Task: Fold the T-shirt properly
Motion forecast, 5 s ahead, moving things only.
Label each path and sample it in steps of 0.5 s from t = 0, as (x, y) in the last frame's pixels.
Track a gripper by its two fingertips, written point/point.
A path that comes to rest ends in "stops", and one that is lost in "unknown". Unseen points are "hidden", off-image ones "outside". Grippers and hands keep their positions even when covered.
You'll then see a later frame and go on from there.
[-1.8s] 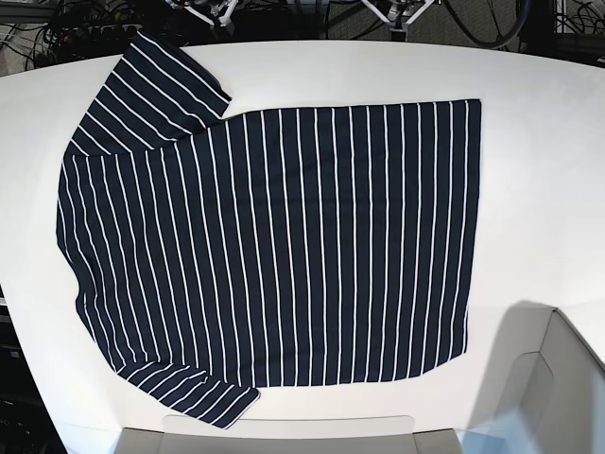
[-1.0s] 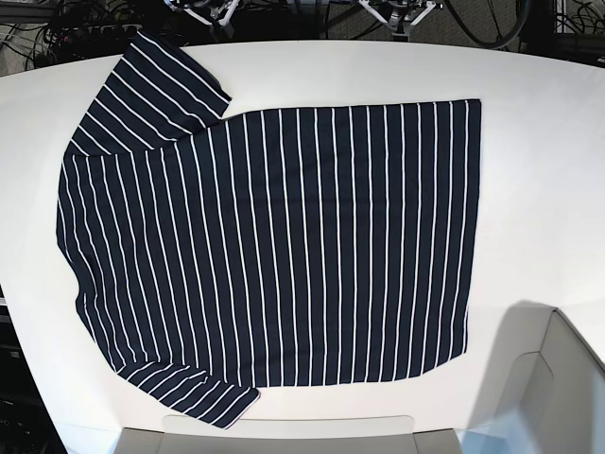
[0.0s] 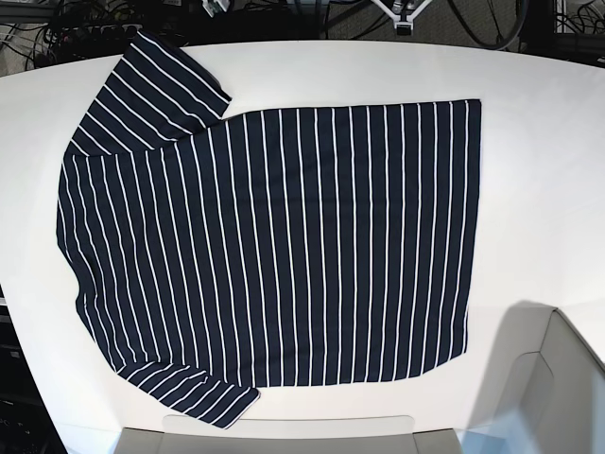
left gripper: (207, 13)/(213, 11) outside (142, 14)/(149, 12) (129, 100)/(141, 96) (96, 206)/(105, 201) (68, 217)/(79, 212) (64, 148)/(75, 142) (68, 95)/(78, 88) (98, 109)/(107, 101) (129, 123)/(137, 113) (139, 121)/(148, 112)
right gripper: (400, 26)/(406, 26) (417, 33)/(423, 33) (461, 41)/(467, 41) (483, 125)/(489, 123) (483, 202)/(490, 200) (444, 219)/(451, 214) (448, 193)/(454, 187) (451, 172)/(456, 166) (449, 170)/(455, 164) (447, 167)/(453, 162) (489, 160)/(498, 158)

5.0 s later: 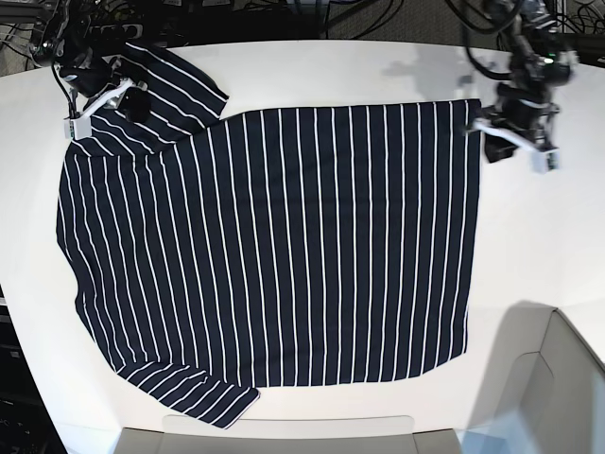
navy T-shirt with white stripes: (259, 242) (259, 242) (259, 242) (258, 243) (261, 234) (268, 224) (271, 240) (273, 258) (275, 263) (277, 269) (278, 272)
left gripper: (139, 121)/(148, 112) (136, 121)/(145, 112) (136, 122)/(146, 112) (140, 120)/(147, 113) (131, 110)/(136, 105) (108, 105)/(113, 100) (103, 146)/(108, 141) (115, 200)/(119, 196) (125, 233)/(129, 228) (132, 263)/(136, 258) (131, 276)/(137, 266)
right gripper: (489, 160)/(498, 158) (483, 139)/(493, 143) (466, 122)/(475, 130) (451, 131)/(458, 137) (460, 120)/(465, 126) (491, 107)/(496, 113) (504, 148)/(510, 155) (503, 185)/(508, 191) (493, 211)/(498, 217) (484, 237)/(489, 243) (485, 246)/(493, 258)

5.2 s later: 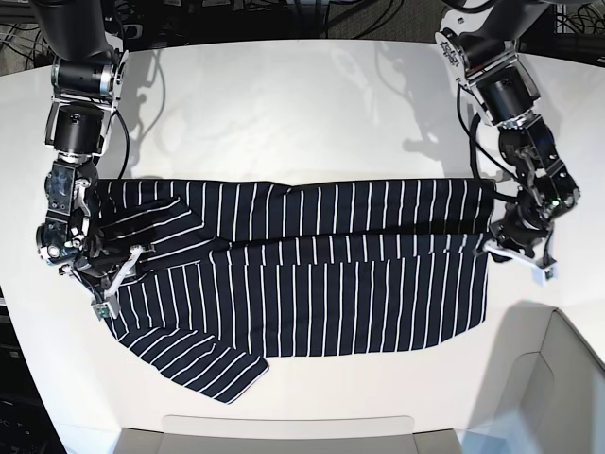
navy T-shirt with white stripes: (278, 272) (278, 272) (285, 252) (291, 231) (305, 196) (311, 170) (310, 165) stops
left gripper: (130, 277)/(138, 264) (110, 262)/(116, 249) (119, 222)/(124, 213) (128, 182)/(132, 176) (135, 144)/(139, 138) (123, 137)/(130, 125) (112, 199)/(121, 183) (134, 246)/(139, 236) (157, 212)/(160, 206) (135, 294)/(142, 276) (158, 300)/(167, 279)
right gripper: (489, 245)/(497, 261) (502, 233)/(511, 250) (487, 200)/(495, 212) (473, 168)/(479, 175) (483, 123)/(489, 127) (507, 103)/(514, 108) (519, 121)/(527, 124) (522, 134)/(531, 137) (519, 149)/(527, 152) stops

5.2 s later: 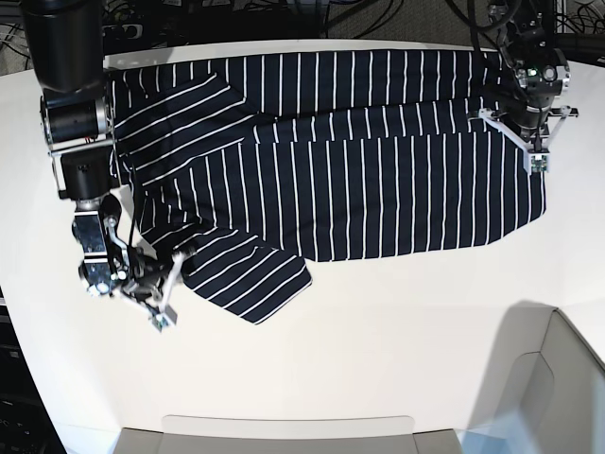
left gripper: (180, 282)/(189, 262) (173, 282)/(181, 260) (200, 280)/(207, 262) (208, 277)/(215, 262) (201, 276)/(207, 262) (201, 276)/(207, 262) (204, 275)/(207, 268) (195, 278)/(198, 272) (183, 281)/(186, 275) (167, 279)/(171, 273) (162, 275)/(167, 267)
right gripper: (516, 150)/(525, 153) (517, 157)/(525, 160) (519, 168)/(527, 172) (531, 211)/(540, 223) (535, 215)/(544, 228) (527, 200)/(535, 211) (510, 213)/(516, 219) (516, 209)/(521, 215) (528, 199)/(533, 205) (539, 203)/(543, 208) (544, 195)/(549, 201)

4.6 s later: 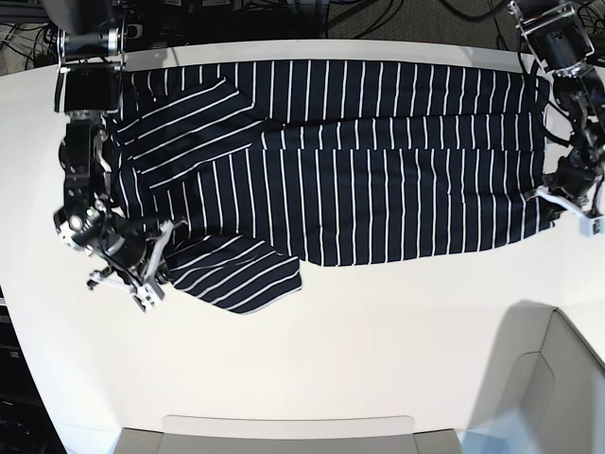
navy T-shirt with white stripes: (310, 167) (308, 162) (307, 156) (305, 150) (306, 150) (307, 150) (306, 149) (309, 145) (312, 139) (306, 131) (306, 125)
left gripper: (164, 278)/(167, 272) (162, 274)/(167, 265) (160, 270)/(167, 259) (159, 266)/(167, 252) (186, 271)/(194, 256) (207, 266)/(213, 254) (216, 278)/(219, 270) (184, 263)/(187, 257) (143, 241)/(147, 234) (126, 217)/(130, 210) (128, 164)/(132, 158)
right gripper: (541, 204)/(545, 210) (545, 193)/(550, 199) (549, 182)/(554, 187) (553, 170)/(558, 176) (546, 167)/(551, 173) (544, 167)/(549, 173) (544, 167)/(549, 173) (543, 174)/(548, 180) (542, 183)/(547, 188) (540, 162)/(545, 167) (540, 136)/(544, 141)

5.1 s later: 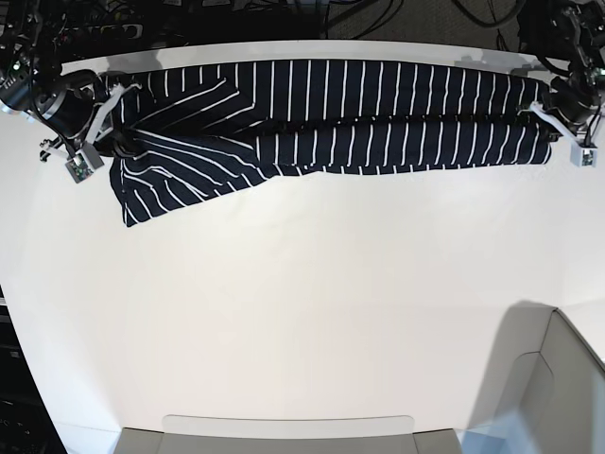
navy T-shirt with white stripes: (306, 124) (306, 122) (306, 121) (306, 121) (306, 122) (307, 126) (308, 130) (304, 132) (301, 133) (308, 133) (333, 128)
left gripper: (130, 152)/(133, 146) (130, 133)/(136, 125) (134, 119)/(146, 105) (143, 134)/(158, 117) (142, 141)/(156, 126) (140, 141)/(154, 126) (138, 142)/(152, 126) stops
right gripper: (540, 131)/(544, 136) (536, 118)/(541, 125) (538, 111)/(545, 121) (545, 118)/(554, 133) (546, 116)/(554, 130) (537, 115)/(544, 128) (528, 116)/(535, 128) (524, 131)/(530, 140) (520, 145)/(525, 153) (528, 151)/(533, 158) (556, 146)/(561, 152)

